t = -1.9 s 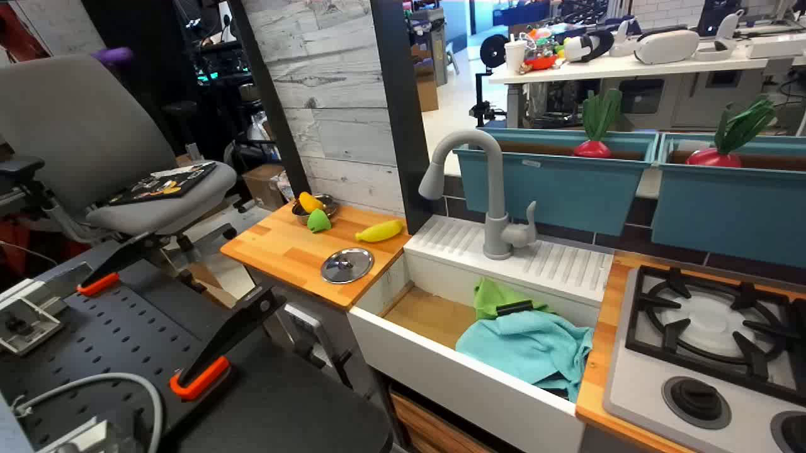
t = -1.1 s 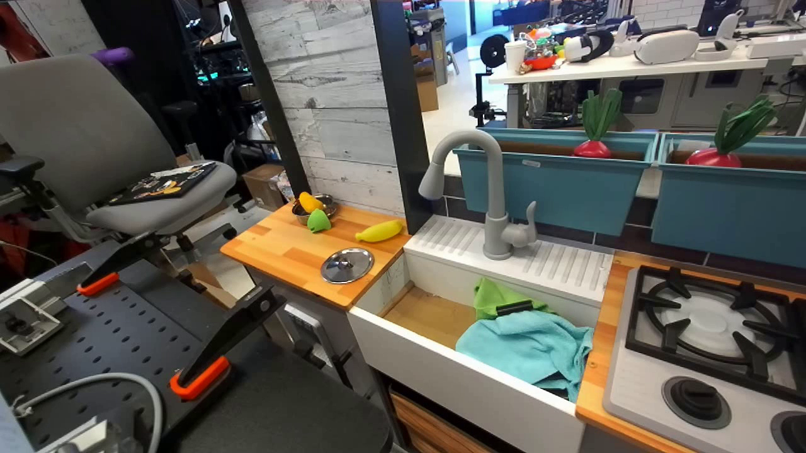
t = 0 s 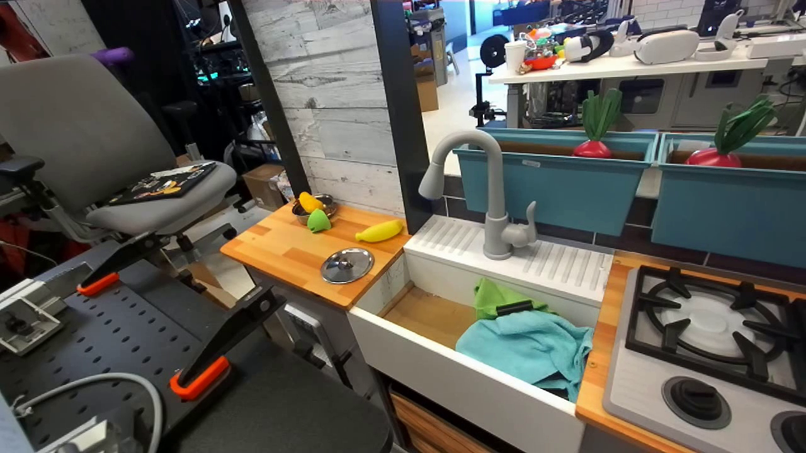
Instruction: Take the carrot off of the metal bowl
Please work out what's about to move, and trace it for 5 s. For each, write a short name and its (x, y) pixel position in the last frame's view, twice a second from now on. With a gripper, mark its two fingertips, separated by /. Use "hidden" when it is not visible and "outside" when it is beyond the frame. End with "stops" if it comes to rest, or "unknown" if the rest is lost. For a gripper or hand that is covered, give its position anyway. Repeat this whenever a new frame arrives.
gripper: outside outside outside outside outside (247, 46)/(187, 55) (270, 74)/(215, 81) (273, 91)/(221, 98) (294, 156)/(248, 160) (315, 181)/(273, 187) (319, 189)/(281, 195)

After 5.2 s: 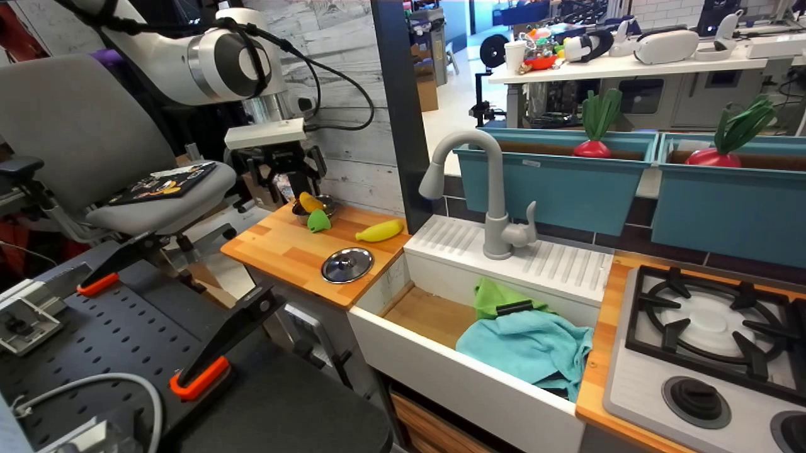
orange toy carrot with green leaves: (315, 211) (308, 213) (300, 214) (293, 216) (283, 221) (274, 225) (271, 231) (280, 236) (287, 239) stops
gripper: (317, 195)/(279, 201) (316, 205)/(282, 210) (307, 211)/(295, 213) (304, 213)/(300, 213) (302, 201)/(299, 202) (286, 208)/(282, 210) (275, 227)/(270, 229) (288, 231)/(283, 233) (307, 228)/(279, 240) (295, 205)/(255, 222) (287, 199)/(246, 216)

